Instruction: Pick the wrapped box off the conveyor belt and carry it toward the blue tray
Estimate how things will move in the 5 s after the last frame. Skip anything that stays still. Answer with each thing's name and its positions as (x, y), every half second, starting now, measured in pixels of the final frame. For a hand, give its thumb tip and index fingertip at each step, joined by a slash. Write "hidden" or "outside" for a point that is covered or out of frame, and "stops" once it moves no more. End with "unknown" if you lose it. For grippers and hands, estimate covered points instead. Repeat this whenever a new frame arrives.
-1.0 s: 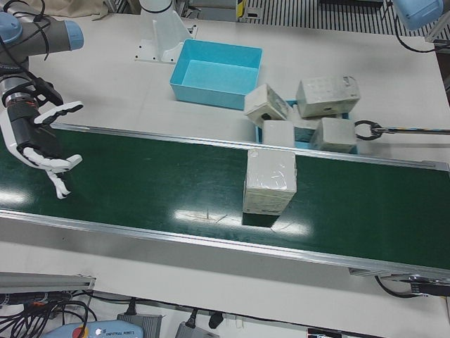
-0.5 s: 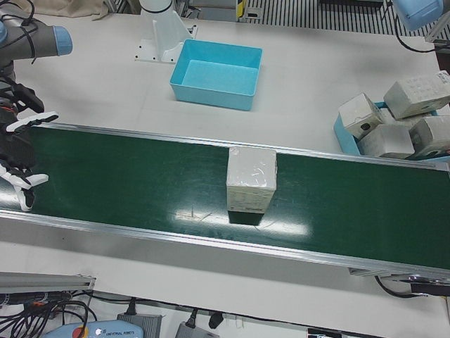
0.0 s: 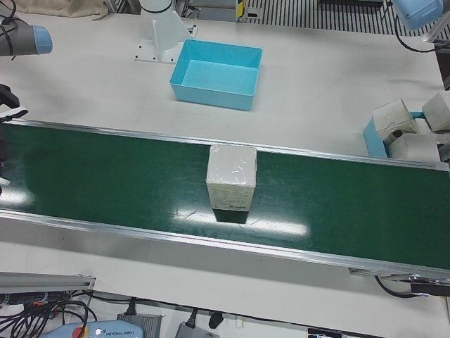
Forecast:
large wrapped white box: (231, 177) (214, 175) (196, 173) (178, 171) (161, 170) (144, 168) (127, 166) (111, 164) (98, 152) (86, 140) (91, 120)
blue plastic tray: (217, 75) (210, 88) (203, 101) (198, 111) (195, 119) stops
second blue plastic tray: (418, 144) (420, 144) (421, 144) (421, 144) (421, 144) (420, 132) (418, 115) (416, 99) (393, 95) (367, 93) (349, 92)
small white box with dark spot: (395, 123) (397, 123) (399, 124) (402, 126) (407, 128) (402, 129) (394, 128) (385, 128) (370, 137) (353, 146) (344, 151)
small white box: (414, 151) (416, 152) (417, 153) (418, 153) (418, 153) (413, 152) (408, 150) (402, 148) (398, 150) (394, 153) (392, 155)
long white printed box: (444, 111) (445, 115) (446, 118) (446, 123) (447, 128) (444, 130) (439, 131) (434, 132) (433, 136) (434, 140) (434, 142)
reacher tool with green handle: hidden hidden (311, 82) (319, 72) (335, 53) (339, 49) (339, 49) (339, 50) (339, 51) (339, 51) (350, 59)
five-fingered robot hand: (27, 111)/(10, 182) (28, 112)/(13, 179) (29, 113)/(16, 175) (43, 115)/(31, 176) (69, 119)/(57, 182) (86, 122)/(73, 185) (99, 125)/(85, 187) (112, 128)/(98, 189) (104, 120)/(92, 177) (93, 112)/(84, 164) (97, 94)/(91, 143)
human hand: outside outside (402, 83)/(398, 95) (407, 74)/(401, 86) (415, 58)/(407, 70) outside outside outside outside outside (428, 58)/(413, 75)

